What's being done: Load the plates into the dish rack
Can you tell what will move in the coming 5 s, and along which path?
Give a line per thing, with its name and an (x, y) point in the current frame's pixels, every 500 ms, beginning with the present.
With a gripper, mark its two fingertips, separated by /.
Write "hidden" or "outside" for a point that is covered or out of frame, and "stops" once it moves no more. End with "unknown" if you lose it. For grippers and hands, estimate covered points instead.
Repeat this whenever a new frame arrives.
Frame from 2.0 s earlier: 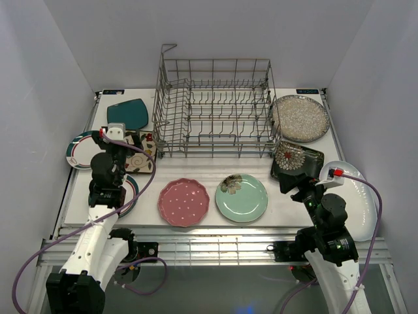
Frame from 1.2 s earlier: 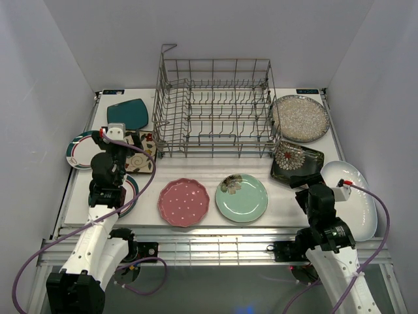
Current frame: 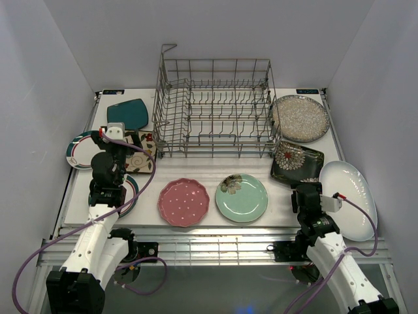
black square floral plate: (297, 164) (297, 164) (297, 164) (297, 163) (298, 164) (298, 164) (299, 164) (299, 162) (300, 160) (306, 161) (310, 159)
robot's right gripper: (294, 181)/(296, 196) (293, 179)/(294, 192) (293, 174)/(293, 187) (291, 175)/(291, 182) (293, 180)/(293, 181) (295, 181)/(295, 183) (297, 182)/(297, 183) (296, 178)/(296, 179) (299, 175)/(299, 176) (309, 178)/(309, 179) (317, 176)/(318, 176)

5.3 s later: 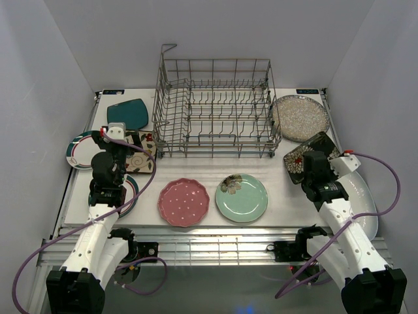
black square floral plate: (313, 158) (317, 140) (321, 122) (316, 106) (296, 96) (276, 85) (269, 73) (267, 64) (268, 60) (267, 61) (264, 64)
robot's left gripper: (111, 127)/(136, 128) (112, 127)/(137, 128) (112, 127)/(137, 129) (113, 127)/(138, 129) (115, 128)/(139, 130) (118, 129)/(142, 131) (119, 129)/(143, 132) stops
robot's right gripper: (319, 171)/(320, 171) (327, 158)/(327, 158) (335, 139)/(335, 139) (333, 117)/(333, 117) (316, 97)/(316, 97) (293, 85)/(293, 85) (285, 69)/(285, 69) (283, 53)/(284, 53) (280, 47)/(281, 47) (279, 45)/(279, 45) (272, 55)/(272, 55)

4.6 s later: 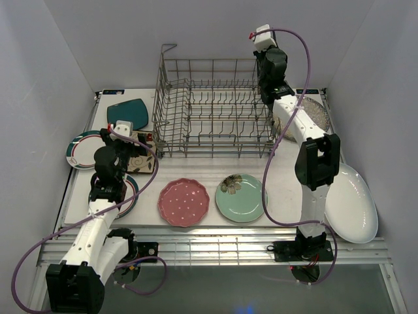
black square floral plate: (266, 62) (264, 65) (261, 68) (259, 69) (257, 69) (256, 70) (252, 75) (249, 80) (251, 79) (258, 78) (258, 78)
robot's right gripper: (277, 46)/(277, 46) (270, 57)/(270, 57) (267, 54)/(268, 54) (265, 54)/(265, 54) (264, 54)/(264, 54) (263, 55)/(263, 55) (258, 58)/(258, 58) (253, 65)/(253, 64) (255, 64)/(255, 64) (265, 63)/(268, 61) (263, 60)/(273, 55)

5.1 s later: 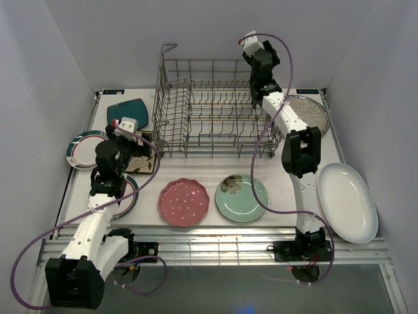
robot's right gripper: (263, 56)/(275, 51) (263, 47)/(283, 40) (269, 48)/(291, 45) (280, 55)/(303, 60) (305, 100)/(325, 115) (295, 136)/(311, 151) (304, 140)/(314, 157) (309, 126)/(314, 145) (304, 123)/(308, 141) (301, 128)/(305, 145) (301, 131)/(303, 144)

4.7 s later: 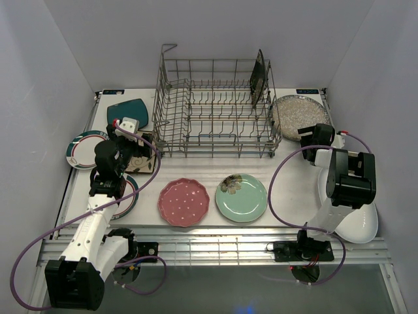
speckled beige round plate: (300, 118) (300, 118) (300, 117) (301, 117) (302, 117) (304, 117) (307, 120) (309, 131) (310, 142) (309, 151) (308, 157)
robot's left gripper: (129, 130)/(152, 136) (129, 129)/(151, 136) (129, 130)/(151, 136) (129, 130)/(151, 136) (129, 130)/(151, 136) (133, 123)/(155, 133) (145, 117)/(165, 131) (181, 123)/(196, 141) (219, 139)/(229, 161) (252, 156)/(256, 180) (270, 172)/(271, 195)
robot's right gripper: (300, 131)/(304, 146) (301, 128)/(303, 142) (302, 131)/(303, 139) (303, 138)/(303, 139) (307, 138)/(307, 139) (310, 137)/(310, 137) (318, 135)/(318, 136) (323, 147)/(323, 148) (327, 159)/(327, 160) (326, 167)/(327, 167) (325, 175)/(325, 175)

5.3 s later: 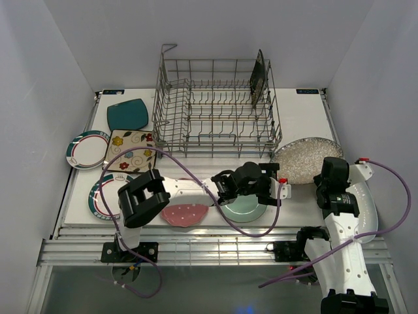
speckled beige round plate: (308, 161) (304, 165) (302, 168) (302, 168) (306, 169) (313, 167) (320, 156) (326, 137) (320, 122) (314, 107) (310, 101)
robot's left gripper: (279, 171)/(280, 194) (286, 175)/(285, 196) (291, 182)/(289, 196) (290, 190)/(290, 193) (295, 189)/(294, 192) (300, 189)/(300, 191) (307, 179)/(307, 182) (315, 166)/(315, 168) (317, 150)/(318, 153) (314, 140)/(315, 142) (307, 130)/(308, 132)
robot's right gripper: (325, 177)/(325, 177) (324, 181)/(324, 181) (324, 183)/(324, 183) (325, 182)/(325, 183) (329, 180)/(329, 180) (335, 177)/(336, 177) (342, 165)/(342, 165) (351, 147)/(351, 147) (353, 129)/(353, 129) (348, 114)/(348, 114) (338, 101)/(338, 101)

